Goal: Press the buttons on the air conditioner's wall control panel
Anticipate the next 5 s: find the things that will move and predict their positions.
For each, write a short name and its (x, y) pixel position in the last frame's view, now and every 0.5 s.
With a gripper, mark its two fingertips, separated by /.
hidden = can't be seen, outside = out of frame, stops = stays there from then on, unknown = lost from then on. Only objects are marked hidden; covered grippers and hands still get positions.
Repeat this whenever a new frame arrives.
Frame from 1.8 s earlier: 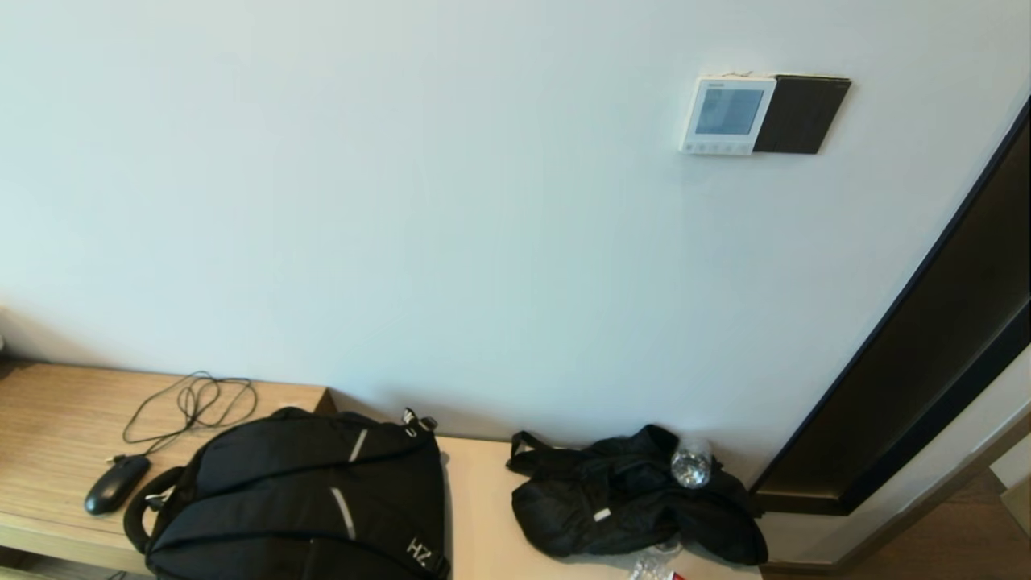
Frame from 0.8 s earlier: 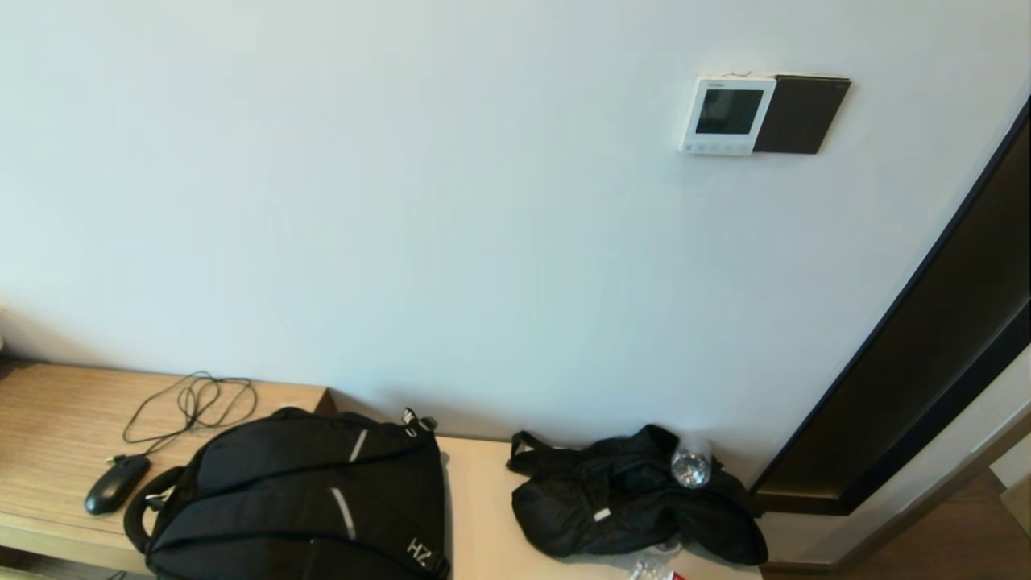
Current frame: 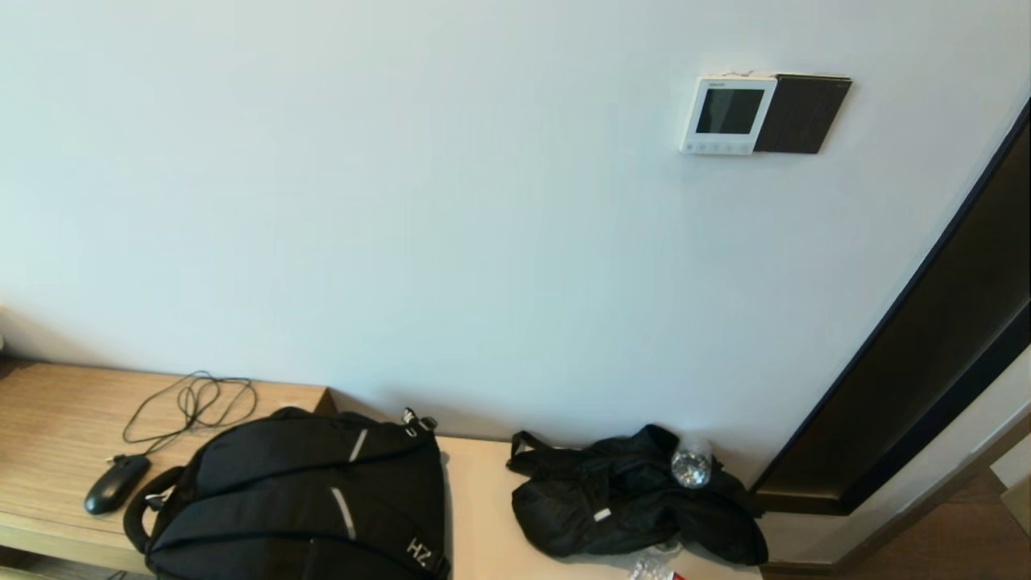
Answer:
robot's right gripper: outside (898, 142)/(902, 142) (798, 127)/(801, 127) (763, 136)/(765, 136) (738, 151)/(741, 151) (732, 151)/(734, 151) (730, 150)/(733, 150) (717, 145)/(720, 145) (711, 132)/(714, 132) (704, 138)/(707, 138) (702, 144)/(705, 144)

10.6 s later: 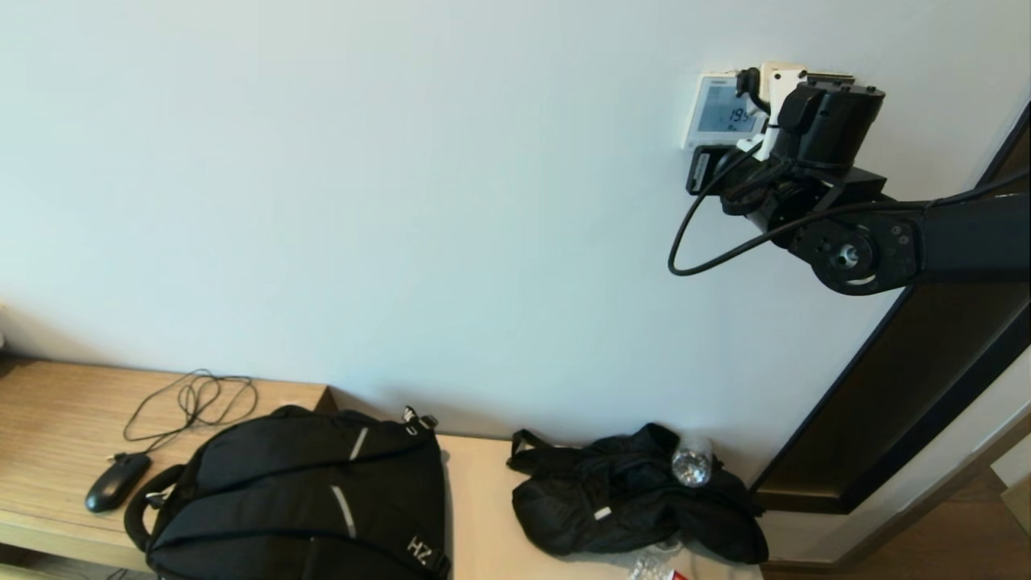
robot's right gripper: (706, 146)/(709, 146) (713, 138)/(715, 138) (753, 141)/(756, 141) (911, 168)/(915, 168) (1010, 426)/(1014, 425) (1000, 565)/(1003, 564) outside outside stops

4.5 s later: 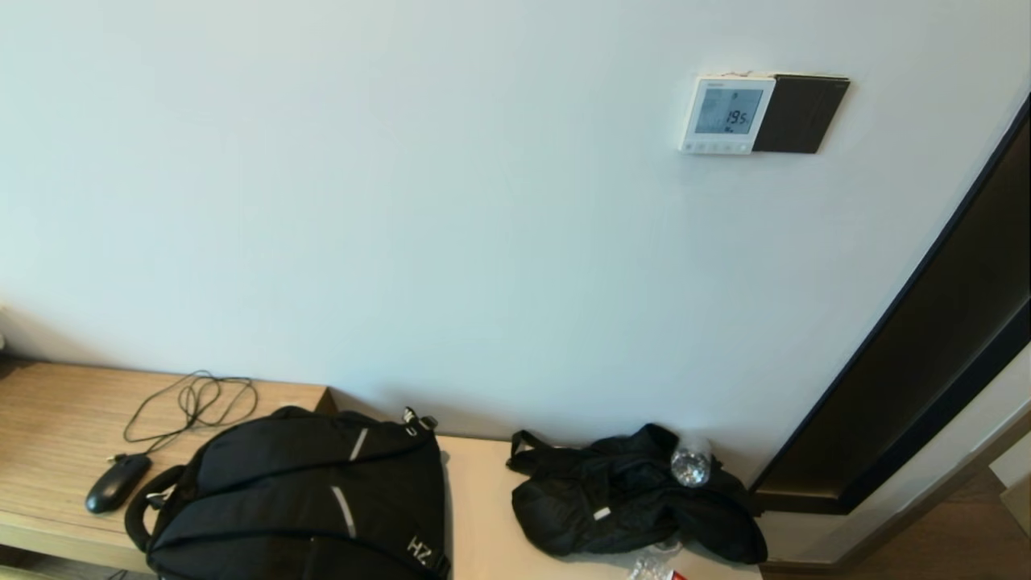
robot's right gripper: outside outside outside outside outside outside outside (934, 144)/(937, 144) (816, 121)/(820, 121) (768, 127)/(770, 127) (749, 140)/(751, 140)

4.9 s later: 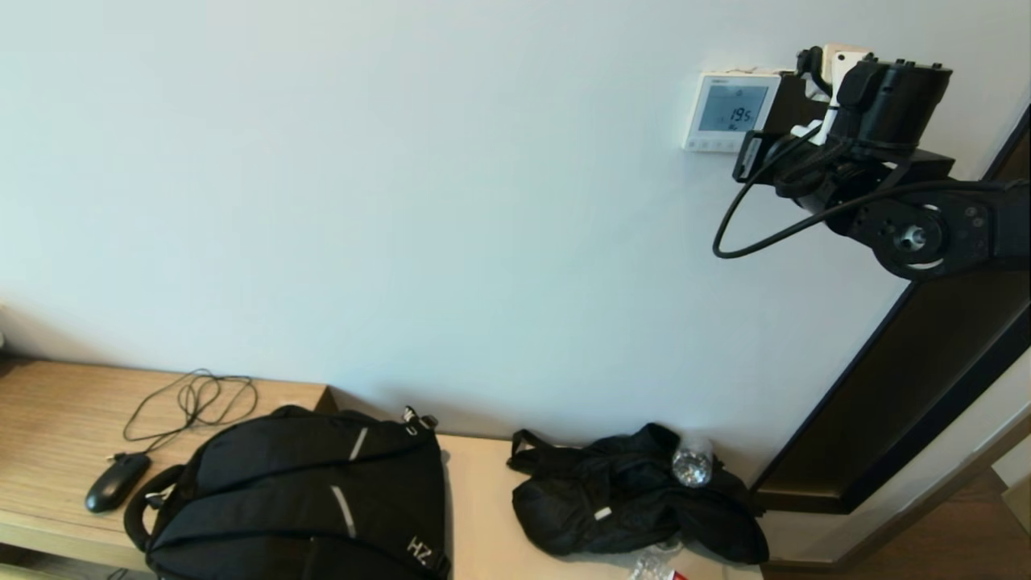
robot's right gripper: (751, 138)/(754, 138) (740, 143)/(742, 143) (736, 145)/(738, 145) (744, 139)/(747, 139) (797, 114)/(800, 114) (930, 158)/(934, 158) (998, 347)/(1002, 347) (1004, 527)/(1008, 526) outside outside outside

